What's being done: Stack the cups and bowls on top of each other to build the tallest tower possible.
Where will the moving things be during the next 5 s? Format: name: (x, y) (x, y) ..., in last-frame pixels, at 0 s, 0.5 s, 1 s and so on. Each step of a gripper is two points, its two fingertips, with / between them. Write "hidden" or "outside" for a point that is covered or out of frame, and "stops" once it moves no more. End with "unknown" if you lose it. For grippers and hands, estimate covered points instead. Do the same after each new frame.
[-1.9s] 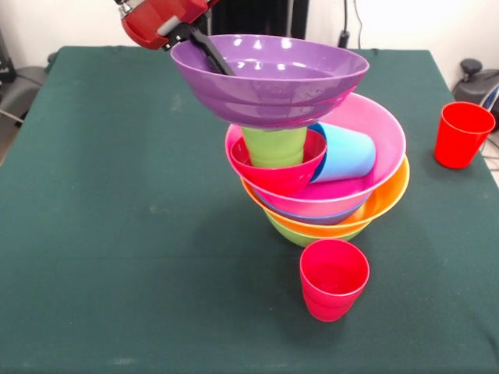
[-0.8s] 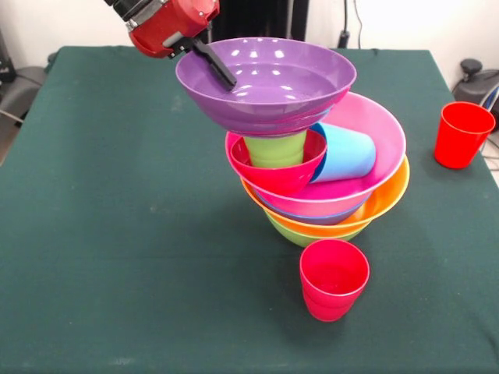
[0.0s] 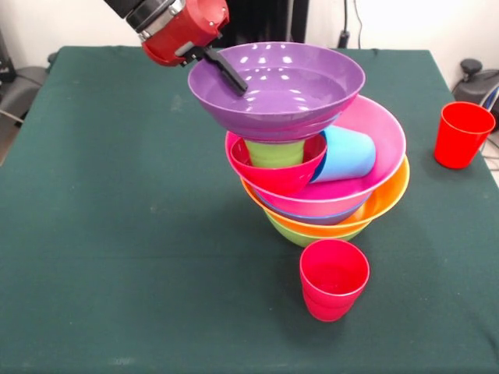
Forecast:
purple bowl: (276, 90) (288, 94) (290, 94) (290, 94) (289, 89) (293, 87) (294, 87) (293, 87) (282, 88) (272, 89) (270, 89)
gripper: (239, 92)/(239, 92) (250, 96)/(250, 96) (252, 97)/(252, 97) (252, 97)/(252, 97) (263, 92)/(243, 103) (263, 92)/(243, 103) (263, 92)/(243, 103) (263, 92)/(242, 104) (253, 105)/(230, 116) (236, 117)/(210, 129) (235, 117)/(209, 129)

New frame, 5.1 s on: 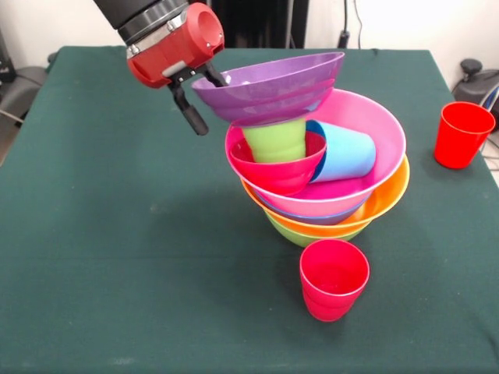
purple bowl: (270, 90) (274, 90) (293, 92) (293, 96) (272, 102) (260, 104) (259, 104) (258, 103) (254, 101) (232, 116) (188, 156)
gripper: (234, 116)/(209, 128) (243, 111)/(215, 123) (282, 113)/(249, 126) (281, 125)/(246, 138) (244, 134)/(209, 144) (233, 133)/(198, 143) (232, 134)/(198, 143) (231, 131)/(196, 141) (227, 118)/(191, 128) (225, 110)/(189, 120) (223, 105)/(186, 116)

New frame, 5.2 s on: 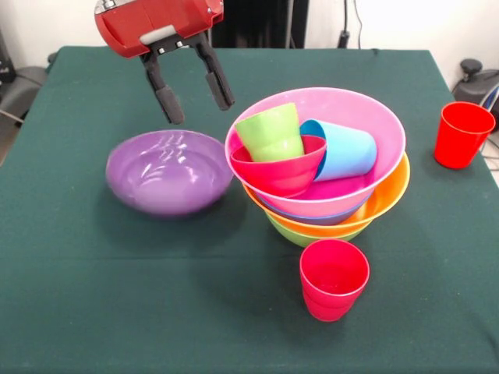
purple bowl: (170, 172) (185, 182) stops
gripper: (222, 106)/(186, 117) (223, 107)/(186, 118) (209, 105)/(175, 113) (193, 96)/(160, 102) (157, 99)/(124, 101) (149, 104)/(116, 105) (139, 122)/(107, 122) (139, 148)/(107, 147) (146, 178)/(114, 176) (146, 182)/(116, 180) (141, 180)/(113, 177)

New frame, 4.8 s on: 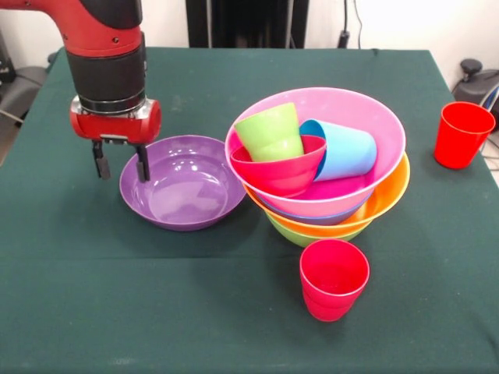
purple bowl: (184, 182) (184, 182) (184, 182) (185, 183) (179, 185) (153, 161) (102, 107) (121, 48) (168, 9) (226, 4) (275, 53)
gripper: (142, 180)/(113, 177) (145, 184)/(117, 181) (154, 196)/(127, 194) (150, 196)/(135, 195) (137, 193)/(130, 193) (109, 167)/(109, 167) (47, 102)/(47, 102) (60, 56)/(60, 56) outside outside (219, 55)/(219, 55)

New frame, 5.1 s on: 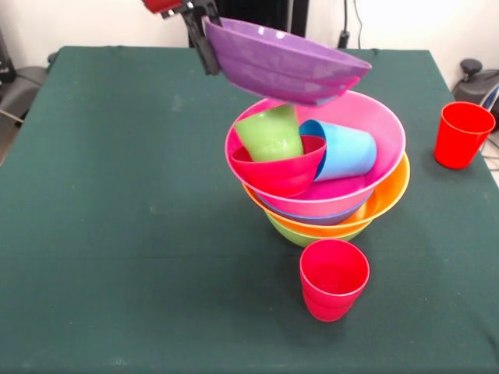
purple bowl: (285, 63) (281, 78) (277, 83) (298, 93) (308, 93) (303, 94) (320, 93) (325, 93) (325, 93) (318, 92) (306, 90)
green cup: (271, 138) (269, 139) (264, 147) (269, 149) (265, 148) stops
gripper: (227, 66)/(227, 66) (223, 83)/(223, 83) (217, 88)/(217, 88) (239, 96)/(239, 96) (253, 96)/(253, 96) (241, 98)/(241, 98) (266, 88)/(228, 100) (274, 83)/(236, 96) (276, 73)/(237, 87) (263, 47)/(220, 62) (266, 20)/(219, 36)

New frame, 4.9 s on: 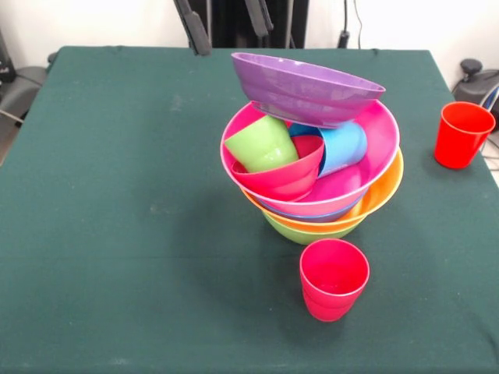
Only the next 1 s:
gripper: (262, 28)/(216, 43) (310, 5)/(260, 20) (425, 6)/(374, 21)

